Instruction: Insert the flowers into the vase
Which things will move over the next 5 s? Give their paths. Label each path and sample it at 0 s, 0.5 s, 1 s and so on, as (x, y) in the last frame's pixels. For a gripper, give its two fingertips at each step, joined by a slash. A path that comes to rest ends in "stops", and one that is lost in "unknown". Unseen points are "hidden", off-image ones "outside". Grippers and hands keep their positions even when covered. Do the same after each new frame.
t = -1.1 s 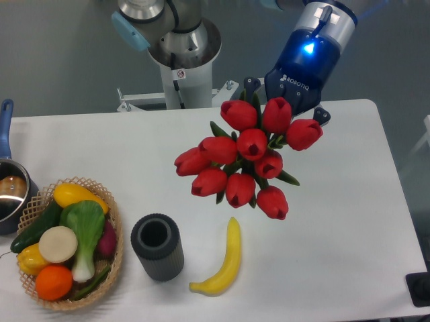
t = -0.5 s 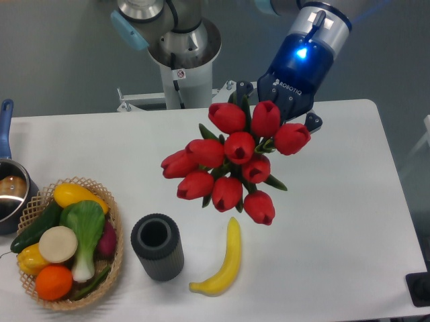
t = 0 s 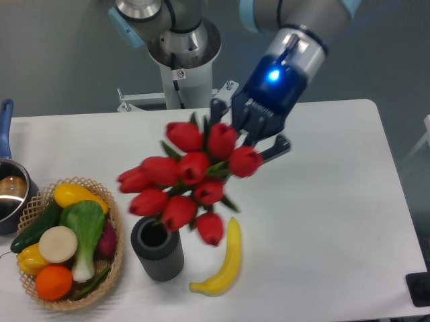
red tulip bouquet: (191, 178) (124, 182) (104, 184) (107, 181) (111, 185) (117, 194) (124, 204) (130, 209) (136, 214) (138, 217) (142, 218)
gripper: (226, 181)/(212, 173) (166, 199)/(155, 188) (137, 219)/(130, 207) (133, 218)/(127, 206) (133, 217)/(128, 206) (138, 225)/(132, 214) (140, 230)/(134, 219) (149, 234)/(143, 224) (152, 238)/(146, 228) (153, 240)/(147, 229) (154, 242)/(146, 228)

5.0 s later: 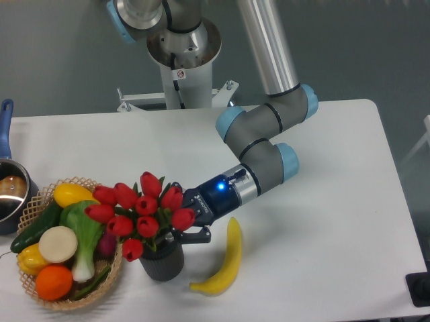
red tulip bouquet: (142, 218) (161, 217) (161, 208) (160, 199) (159, 197) (154, 205) (148, 211) (143, 212) (143, 223) (146, 231) (151, 230)
gripper: (154, 242)/(146, 228) (156, 244)/(146, 226) (165, 249)/(147, 217) (166, 249)/(146, 216) (166, 249)/(146, 215) (162, 257)/(143, 222) (163, 258)/(143, 223) (163, 252)/(141, 217) (170, 248)/(145, 215) (173, 242)/(149, 211) (222, 220)/(191, 195)

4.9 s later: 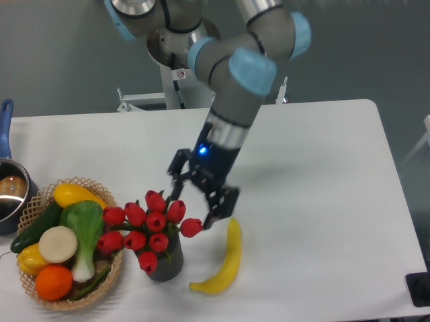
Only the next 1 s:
gripper: (198, 231)/(170, 203) (274, 171)/(237, 156) (309, 118)/(277, 99)

